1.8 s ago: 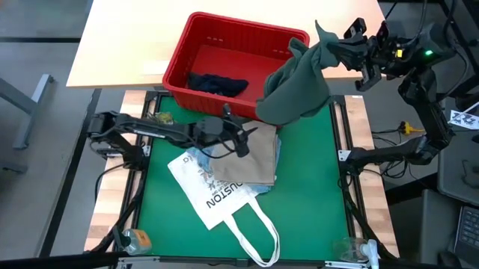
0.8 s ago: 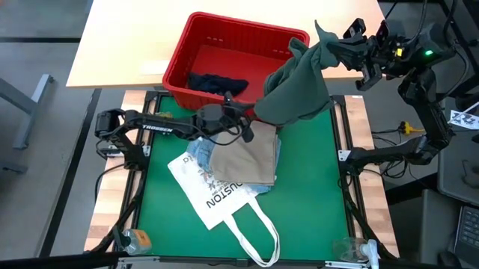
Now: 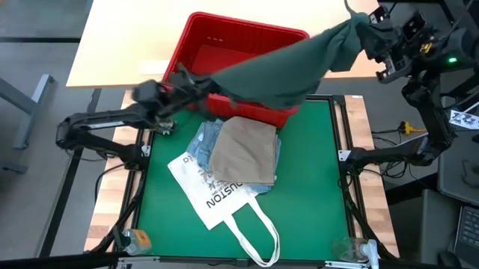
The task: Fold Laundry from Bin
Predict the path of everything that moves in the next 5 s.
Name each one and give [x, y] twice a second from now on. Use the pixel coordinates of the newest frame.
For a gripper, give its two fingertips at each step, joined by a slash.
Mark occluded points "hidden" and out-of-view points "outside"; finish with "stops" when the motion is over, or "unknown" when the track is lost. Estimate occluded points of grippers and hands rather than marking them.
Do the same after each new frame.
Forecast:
dark green shirt: [288, 68] [249, 70] [227, 72] [229, 100] [229, 149] [228, 178] [233, 192] [238, 194] [239, 186] [242, 183] [245, 176]
robot's left gripper: [222, 75]/[222, 75] [171, 61]/[171, 61] [137, 50]/[137, 50] [142, 76]/[142, 76] [141, 113]/[141, 113] [165, 144]/[165, 144] [166, 174]/[166, 174] [168, 162]/[168, 162] [191, 147]/[191, 147] [205, 138]/[205, 138] [211, 126]/[211, 126]
robot's right gripper: [361, 18]/[360, 18] [318, 22]/[318, 22] [293, 30]/[292, 30] [319, 57]/[318, 56] [322, 127]/[321, 126] [295, 159]/[295, 159] [305, 190]/[305, 189] [314, 195]/[314, 195] [316, 168]/[317, 168] [316, 160]/[316, 160] [323, 138]/[323, 138]

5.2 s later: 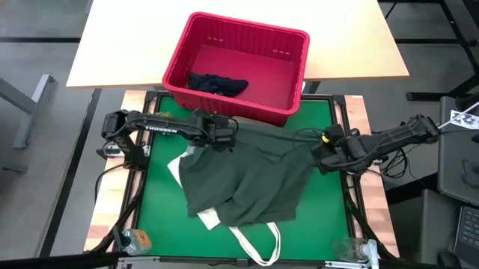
dark green shirt: [247, 173] [248, 173] [248, 174] [248, 174] [248, 174] [248, 174] [249, 175] [254, 179] [258, 182] stops
robot's left gripper: [213, 124]/[213, 124] [219, 123]/[220, 125] [222, 124]/[225, 129] [223, 171]/[224, 176] [207, 202]/[207, 211] [207, 211]/[207, 221] [209, 214]/[209, 225] [209, 215]/[208, 226] [201, 213]/[201, 224] [197, 203]/[199, 210] [185, 200]/[185, 200]
robot's right gripper: [325, 136]/[326, 136] [326, 133]/[327, 133] [325, 135]/[332, 131] [312, 168]/[318, 163] [286, 200]/[287, 192] [286, 221]/[286, 212] [286, 217]/[286, 210] [295, 232]/[294, 231] [317, 236]/[317, 235] [318, 236]/[318, 235] [321, 236]/[321, 235]

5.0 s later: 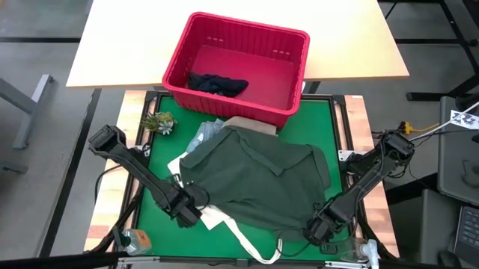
dark green shirt: [257, 181] [256, 182] [256, 182] [256, 182] [256, 182] [256, 182] [256, 184] [256, 188] [256, 192] [255, 196] [256, 197]
robot's left gripper: [185, 200]/[185, 200] [174, 186]/[174, 187] [190, 171]/[192, 176] [210, 190]/[212, 197] [212, 208]/[213, 215] [210, 208]/[211, 214] [209, 212]/[209, 212] [194, 236]/[194, 236] [199, 240]/[199, 242] [204, 232]/[204, 238] [211, 220]/[211, 225]
robot's right gripper: [321, 236]/[321, 235] [339, 235]/[339, 233] [337, 234]/[337, 233] [336, 233]/[335, 232] [334, 233]/[334, 231] [334, 232]/[334, 231] [334, 232]/[334, 231] [337, 236]/[337, 235] [338, 240]/[338, 239] [337, 240]/[337, 238] [342, 238]/[341, 230]

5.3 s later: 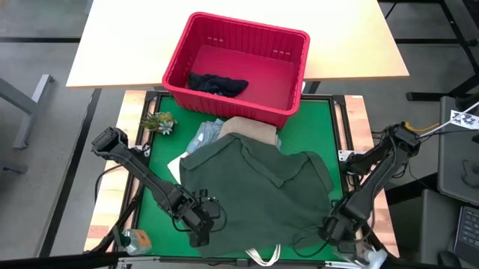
clear spray bottle: [358, 256] [352, 247] stops
robot's left gripper: [211, 219]/[211, 223] [205, 192]/[205, 195] [207, 157]/[208, 161] [207, 151]/[210, 158] [207, 151]/[210, 158] [207, 151]/[210, 158] [200, 158]/[203, 164] [196, 162]/[199, 168] [194, 162]/[197, 168] [194, 161]/[195, 163] [186, 155]/[186, 155]
robot's right gripper: [344, 239]/[343, 231] [321, 217]/[321, 209] [294, 187]/[297, 180] [282, 190]/[282, 183] [281, 186]/[282, 179] [278, 179]/[279, 173] [282, 171]/[282, 170] [283, 159]/[283, 159] [283, 156]/[283, 155] [285, 155]/[285, 155] [292, 141]/[293, 141]

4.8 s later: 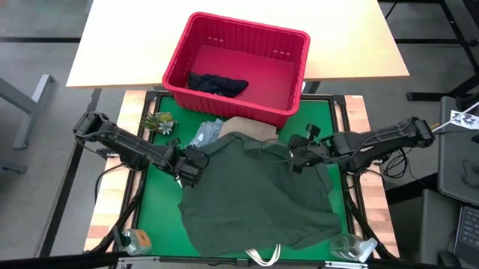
robot's left gripper: [189, 158]/[189, 158] [186, 154]/[186, 154] [185, 180]/[185, 180] [189, 197]/[189, 197] [190, 207]/[190, 207] [188, 208]/[189, 213] [203, 216]/[204, 223] [208, 221]/[209, 228] [210, 223]/[210, 229] [210, 223]/[210, 229] [210, 226]/[210, 233]
robot's right gripper: [289, 145]/[289, 145] [301, 139]/[301, 139] [316, 154]/[316, 154] [320, 166]/[320, 166] [322, 174]/[322, 173] [322, 178]/[323, 173] [321, 182]/[324, 172] [316, 209]/[315, 198] [319, 235]/[315, 223] [318, 239]/[314, 228] [315, 237]/[313, 228]

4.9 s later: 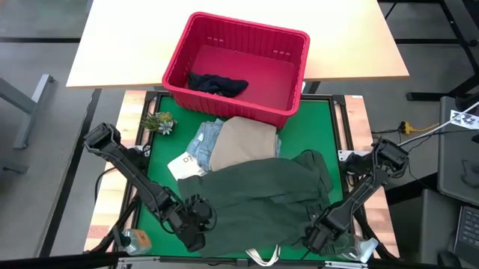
dark green shirt: [259, 205] [259, 205] [259, 205] [259, 205] [257, 204] [254, 203] [256, 192] [256, 186] stops
robot's left gripper: [210, 224]/[210, 231] [214, 243]/[214, 250] [214, 251]/[214, 258] [213, 246]/[214, 251] [211, 245]/[211, 245] [208, 239]/[208, 239] [197, 214]/[197, 214] [193, 206]/[193, 206] [188, 201]/[188, 201] [189, 193]/[190, 195] [189, 187]/[191, 192]
robot's right gripper: [316, 238]/[313, 228] [314, 233]/[313, 232] [314, 234]/[313, 231] [314, 233]/[313, 232] [313, 232]/[313, 232] [303, 224]/[303, 224] [300, 191]/[300, 191] [293, 162]/[293, 161] [290, 153]/[290, 152] [289, 149]/[289, 142] [289, 156]/[290, 148]

